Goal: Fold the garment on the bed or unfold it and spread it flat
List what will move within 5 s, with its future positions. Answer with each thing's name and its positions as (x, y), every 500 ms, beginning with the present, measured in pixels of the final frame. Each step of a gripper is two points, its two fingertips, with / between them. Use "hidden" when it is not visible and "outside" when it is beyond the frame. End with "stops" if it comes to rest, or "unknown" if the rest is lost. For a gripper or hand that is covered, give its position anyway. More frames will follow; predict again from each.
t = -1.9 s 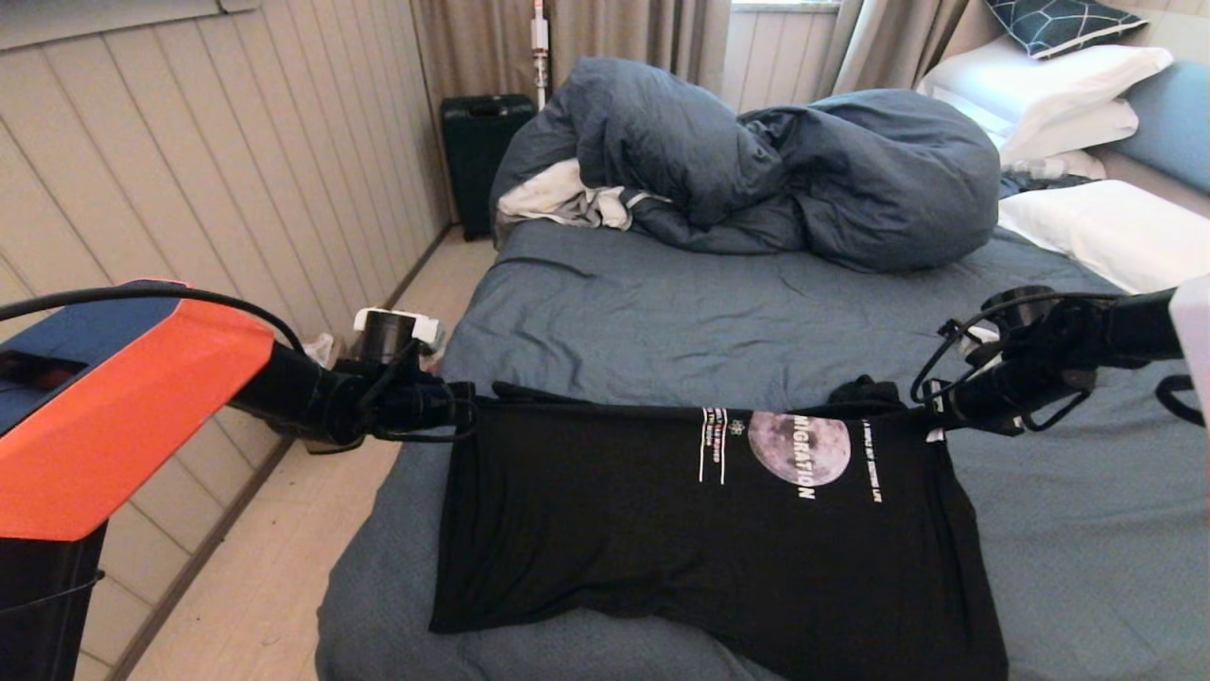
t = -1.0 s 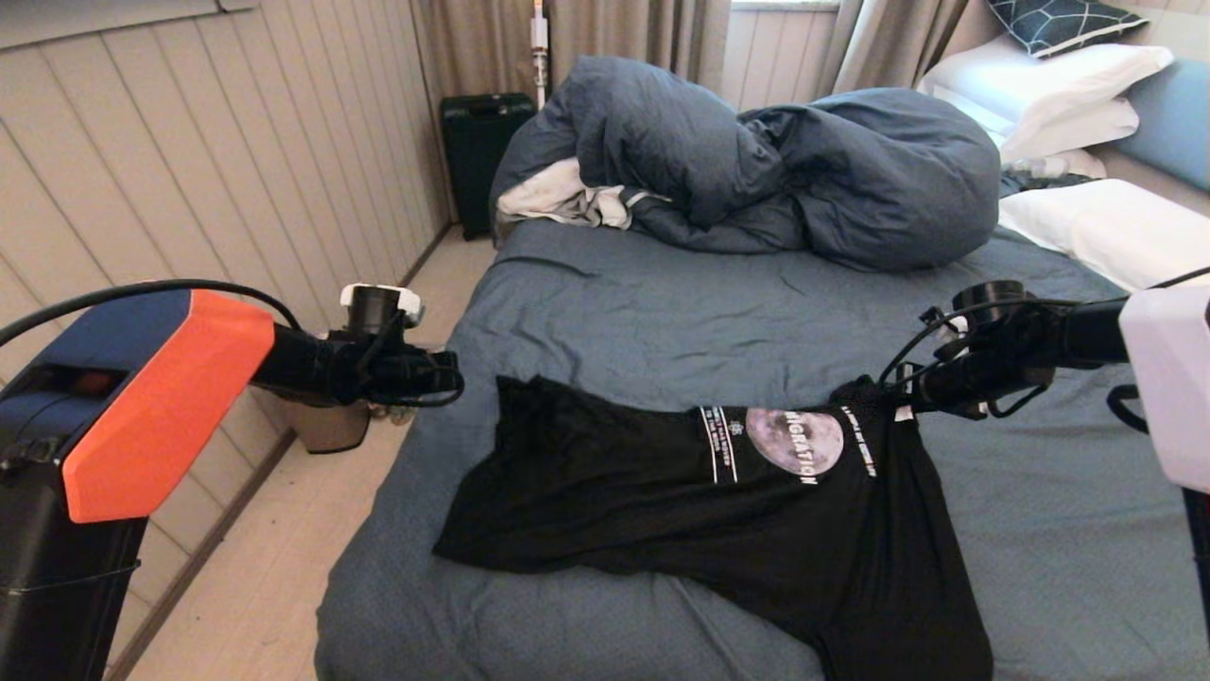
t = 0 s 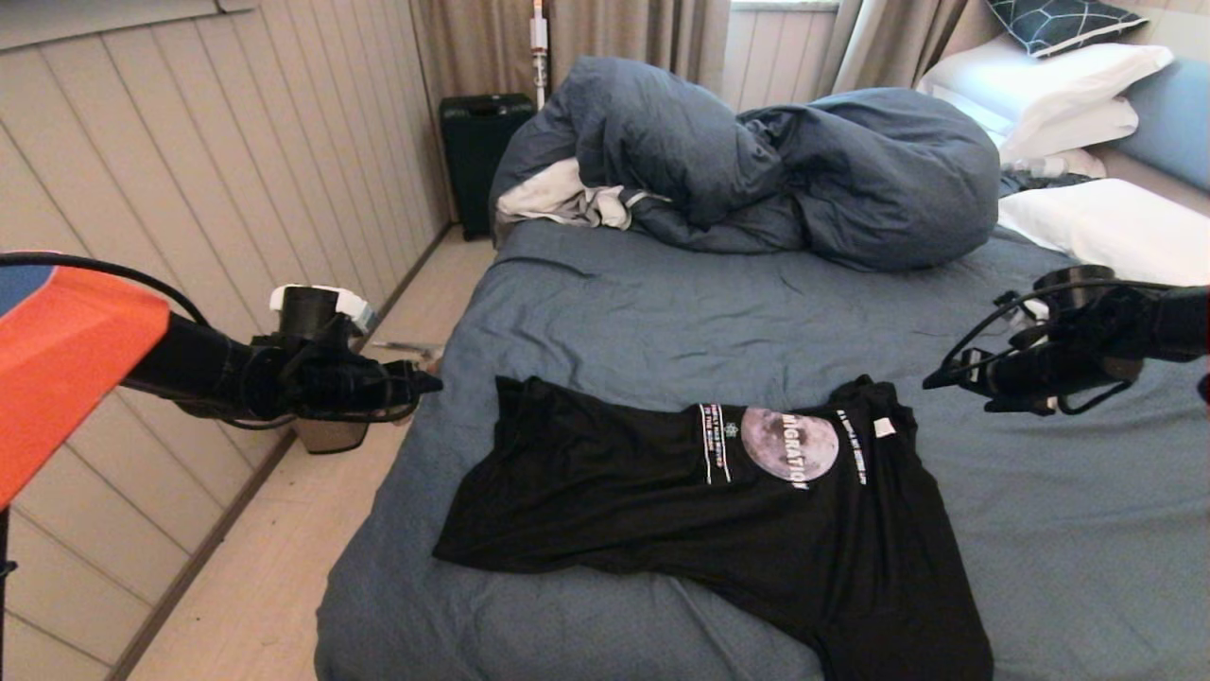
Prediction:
robot's left gripper: (391, 397)/(448, 384) (426, 432)/(433, 431) (440, 462)/(446, 461) (429, 505)/(476, 502) (413, 535)/(480, 534) (437, 551)/(510, 553) (441, 552)/(516, 553) (443, 543)/(510, 542) (477, 540)/(479, 540) stops
robot's right gripper: (926, 385)/(985, 405) (959, 486)/(961, 487) (958, 511)/(960, 512) (960, 512)/(962, 512) (959, 510)/(961, 510) (960, 511)/(962, 512) (959, 512)/(961, 513) (958, 513)/(960, 513) (958, 513)/(960, 514) (951, 533)/(956, 534) (917, 547)/(965, 551)

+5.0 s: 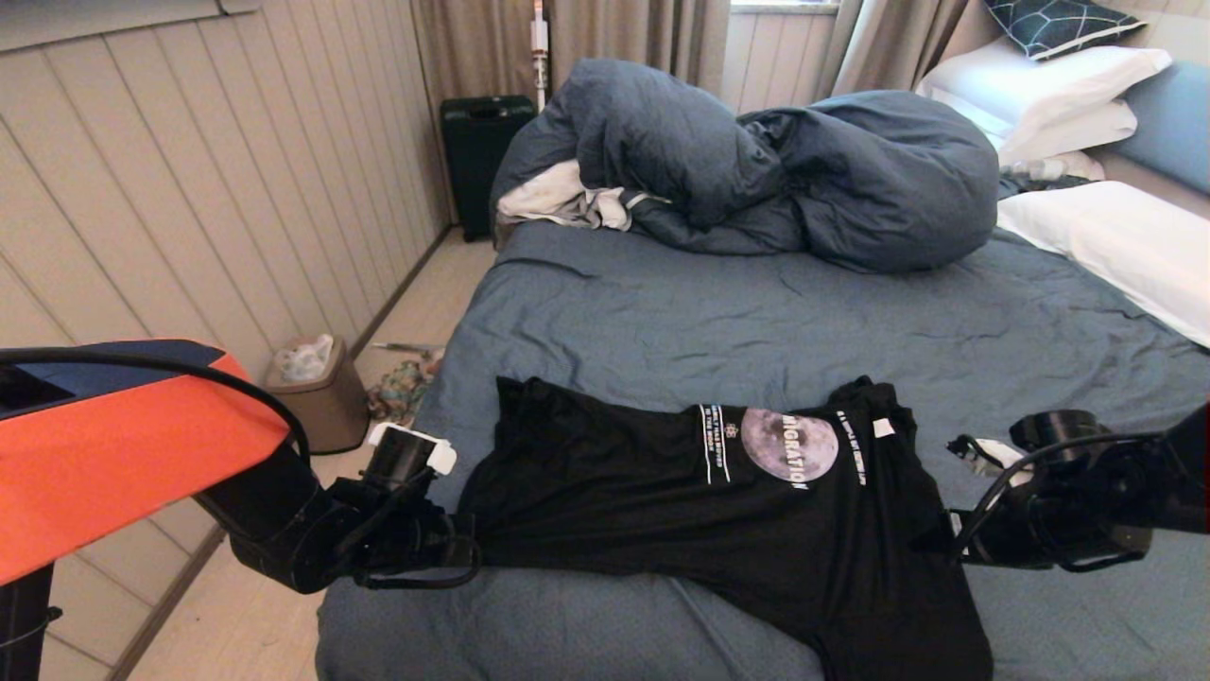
black T-shirt with moon print: (747, 511) (747, 511) (748, 512) (734, 520) (715, 531) (706, 540) (697, 548) stops
robot's left gripper: (472, 539)/(473, 539) (469, 539)/(471, 539) (468, 541)/(469, 541) (438, 556)/(440, 556) (392, 608)/(394, 609) (377, 645)/(379, 645) outside (349, 679)/outside (336, 605)/(407, 623) (387, 443)/(433, 442) (489, 351)/(491, 351)
robot's right gripper: (917, 547)/(965, 551) (899, 564)/(962, 568) (920, 581)/(923, 581) (961, 588)/(963, 589) (1037, 653)/(1040, 654) outside outside outside (1043, 636)/(1120, 647) (1027, 442)/(1070, 454) (947, 384)/(950, 385)

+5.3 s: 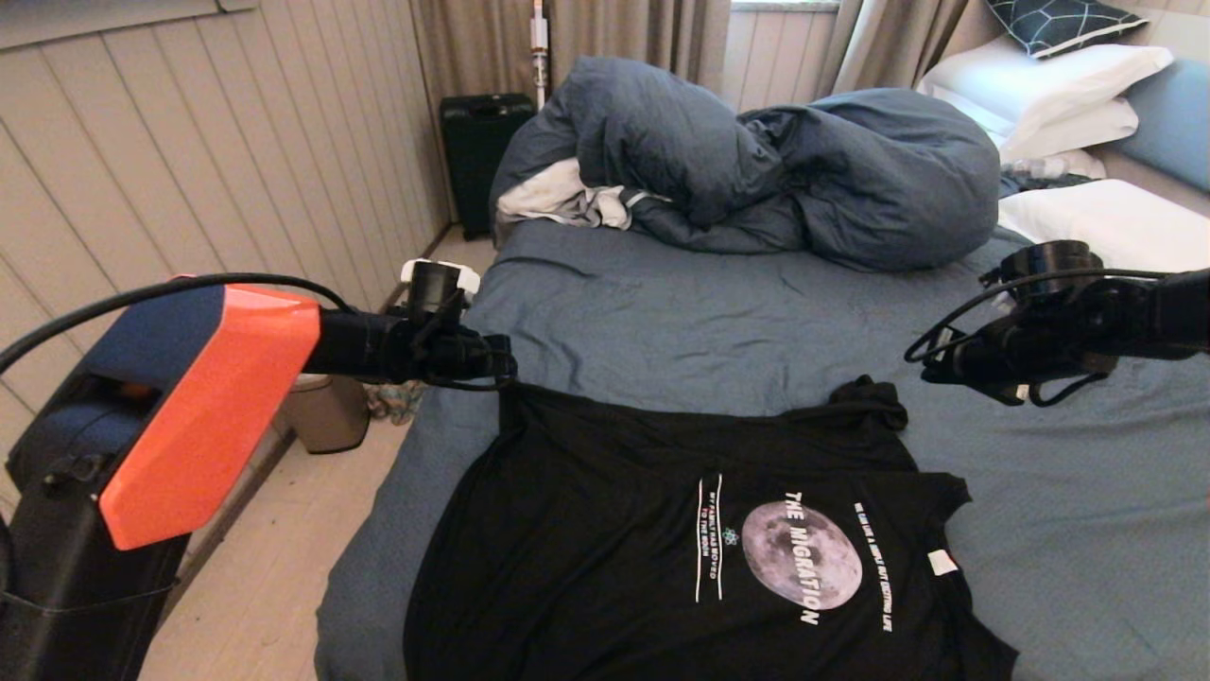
black T-shirt with moon print: (692, 554) (692, 554) (692, 554) (696, 550) (702, 543) (709, 536) (711, 535) (700, 543) stops
robot's left gripper: (504, 358)/(506, 358) (508, 382)/(509, 382) (505, 385)/(506, 385) (505, 385)/(506, 385) (506, 385)/(507, 385) (507, 386)/(508, 386) (507, 387)/(508, 386) (506, 383)/(507, 383) (504, 373)/(505, 372) (468, 298)/(470, 297) (279, 271)/(281, 271)
robot's right gripper: (930, 376)/(933, 377) (906, 373)/(929, 381) (886, 377)/(937, 394) (868, 399)/(931, 415) (868, 414)/(898, 419) (900, 341)/(904, 342) (937, 313)/(941, 314) (921, 335)/(935, 337) (926, 319)/(979, 330) (954, 288)/(992, 299) (1081, 294)/(1085, 295)

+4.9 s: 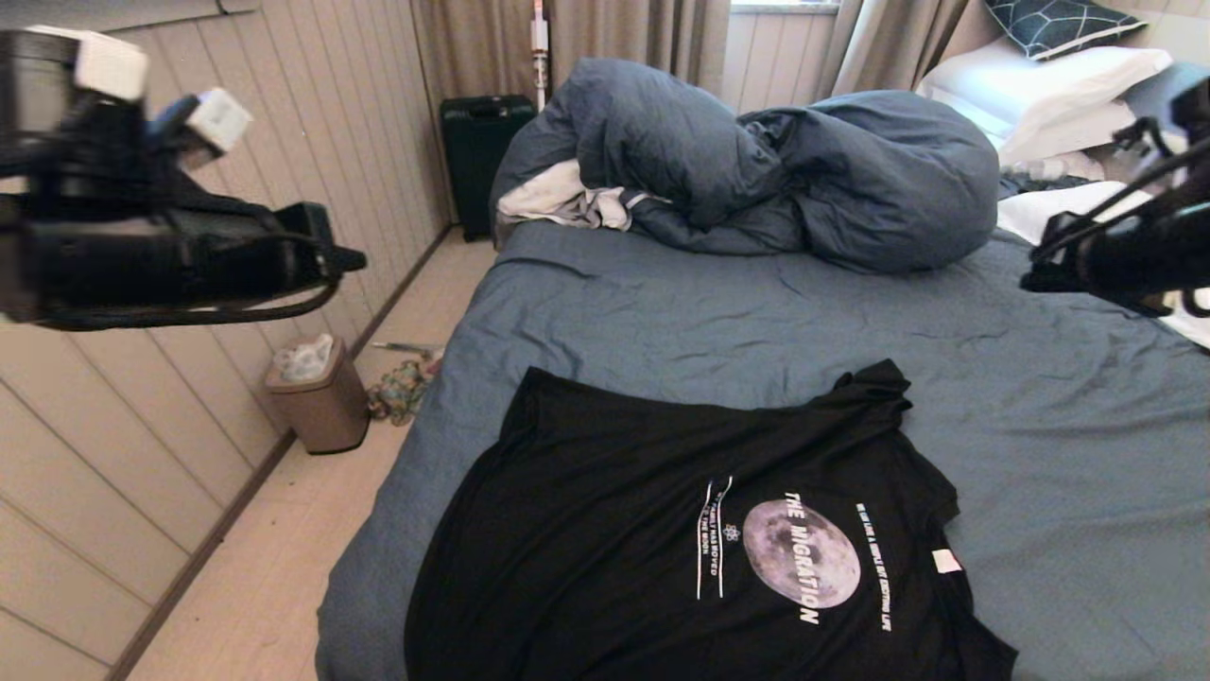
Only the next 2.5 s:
robot's left gripper: (362, 260)/(364, 260) (16, 459)/(19, 459) outside outside outside outside
robot's right gripper: (1030, 284)/(1033, 285) outside outside outside outside/(1172, 679) outside

